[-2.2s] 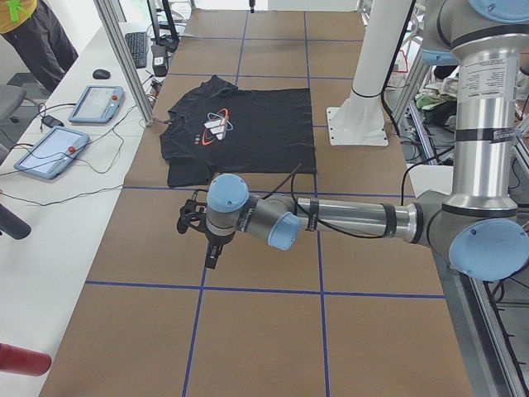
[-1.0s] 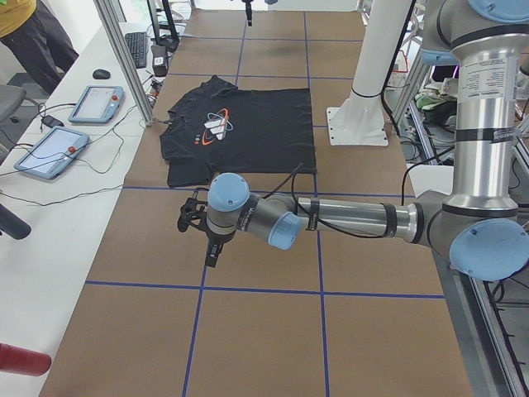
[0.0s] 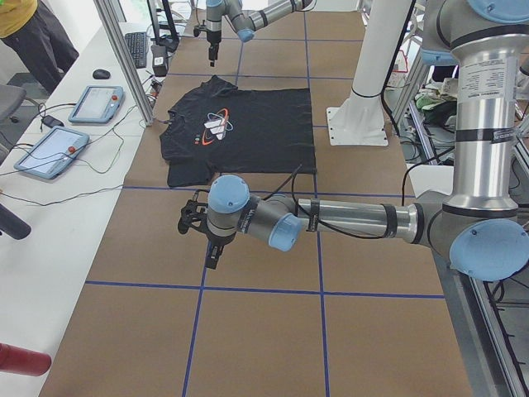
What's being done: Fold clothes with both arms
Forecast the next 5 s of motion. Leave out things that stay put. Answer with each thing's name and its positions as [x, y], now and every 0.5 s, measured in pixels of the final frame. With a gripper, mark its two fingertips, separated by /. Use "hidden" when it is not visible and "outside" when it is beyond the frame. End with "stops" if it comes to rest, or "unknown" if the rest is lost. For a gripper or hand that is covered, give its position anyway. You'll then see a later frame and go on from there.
robot's left gripper: [212, 262]/[222, 234] [212, 261]/[222, 234] [212, 261]/[222, 234] [212, 261]/[222, 234] [212, 261]/[222, 234] [212, 261]/[222, 234] [212, 262]/[222, 235] [213, 263]/[222, 235] [207, 255]/[218, 229] [192, 227]/[205, 204] [179, 213]/[190, 192]
robot's right gripper: [214, 67]/[217, 60] [204, 78]/[209, 72] [208, 77]/[212, 72] [211, 77]/[215, 72] [213, 76]/[217, 71] [214, 77]/[218, 73] [215, 78]/[218, 74] [216, 76]/[216, 76] [216, 71]/[216, 71] [216, 70]/[216, 70] [215, 75]/[216, 75]

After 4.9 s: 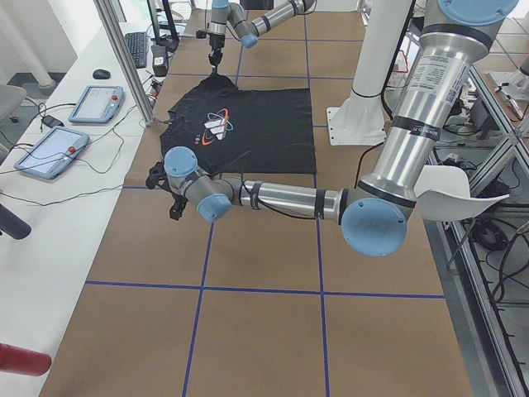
robot's left gripper: [180, 214]/[191, 193] [177, 209]/[187, 187] [176, 207]/[186, 186] [173, 196]/[183, 175] [171, 185]/[181, 166] [167, 185]/[178, 170] [167, 188]/[176, 177] [168, 186]/[176, 178] [168, 187]/[175, 179] stops
robot's right gripper: [216, 73]/[216, 73] [211, 86]/[211, 86] [206, 95]/[206, 95] [204, 102]/[208, 100] [202, 99]/[210, 95] [211, 91]/[218, 88] [214, 90]/[221, 86] stops

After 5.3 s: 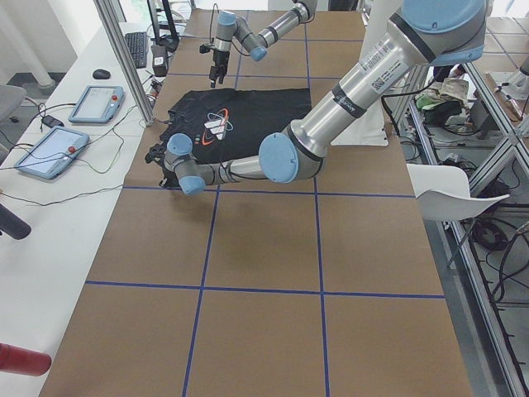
robot's left gripper: [167, 185]/[170, 181] [162, 177]/[163, 177] [166, 174]/[166, 173] [171, 163]/[171, 163] [186, 141]/[186, 141] [190, 134]/[190, 134] [183, 137]/[183, 136] [178, 135]/[178, 135] [178, 131]/[181, 122] [199, 136]/[204, 118] [225, 143]/[229, 123]
robot's right gripper: [214, 88]/[221, 85] [214, 88]/[221, 85] [214, 88]/[221, 85] [214, 89]/[222, 85] [215, 89]/[222, 85] [215, 89]/[222, 85] [215, 88]/[222, 85] [215, 89]/[222, 85] [215, 88]/[222, 84] [225, 84]/[234, 81] [257, 89]/[266, 85]

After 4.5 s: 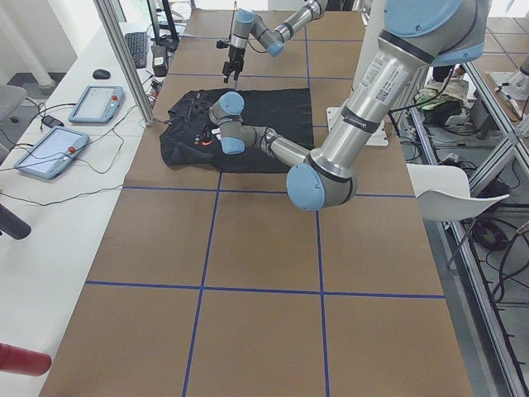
robot's left gripper: [200, 137]/[205, 118] [226, 143]/[230, 123] [234, 146]/[238, 125] [233, 149]/[237, 129] [231, 149]/[235, 128] [228, 149]/[232, 129] stops
robot's right gripper: [226, 84]/[235, 81] [259, 90]/[268, 85] [289, 86]/[297, 81] [302, 89]/[310, 85] [306, 92]/[313, 87] [305, 93]/[312, 88] [304, 93]/[310, 89] [305, 93]/[308, 91] stops

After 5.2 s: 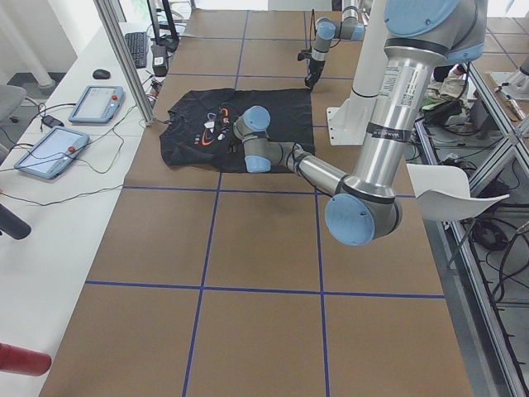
robot's left gripper: [227, 151]/[231, 130] [226, 150]/[229, 130] [226, 150]/[229, 130] [226, 150]/[229, 130] [226, 150]/[229, 129] [237, 147]/[239, 126] [264, 156]/[265, 135] [287, 164]/[286, 144] [310, 167]/[305, 150] [317, 173]/[311, 159] [317, 173]/[312, 161]
robot's right gripper: [308, 94]/[311, 92] [309, 93]/[310, 92] [308, 92]/[310, 91] [308, 92]/[309, 91] [308, 90]/[308, 90] [309, 85]/[310, 85] stops

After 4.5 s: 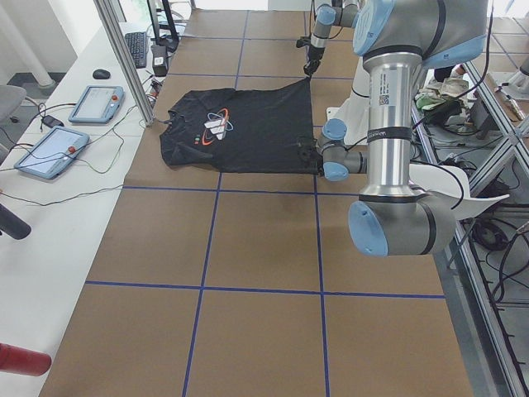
black printed t-shirt: [241, 129] [241, 129] [241, 129] [244, 127] [249, 124] [246, 123] [238, 123] [230, 124] [225, 124] [220, 123] [218, 124]
robot's left gripper: [317, 173]/[311, 159] [317, 173]/[312, 161] [315, 171]/[312, 163] [313, 164]/[313, 164] [318, 144]/[318, 144] [319, 125]/[319, 125] [290, 126]/[290, 126] [251, 144]/[251, 144] [228, 149]/[228, 148] [200, 148]/[200, 147] [192, 148]/[192, 148]
robot's right gripper: [308, 82]/[308, 82] [308, 82]/[308, 82] [307, 82]/[307, 82] [306, 81]/[306, 81] [310, 70]/[310, 70] [315, 62]/[315, 62] [298, 65]/[299, 64] [263, 59]/[264, 59] [240, 58]/[241, 57] [222, 65]/[222, 65] [215, 69]/[216, 69]

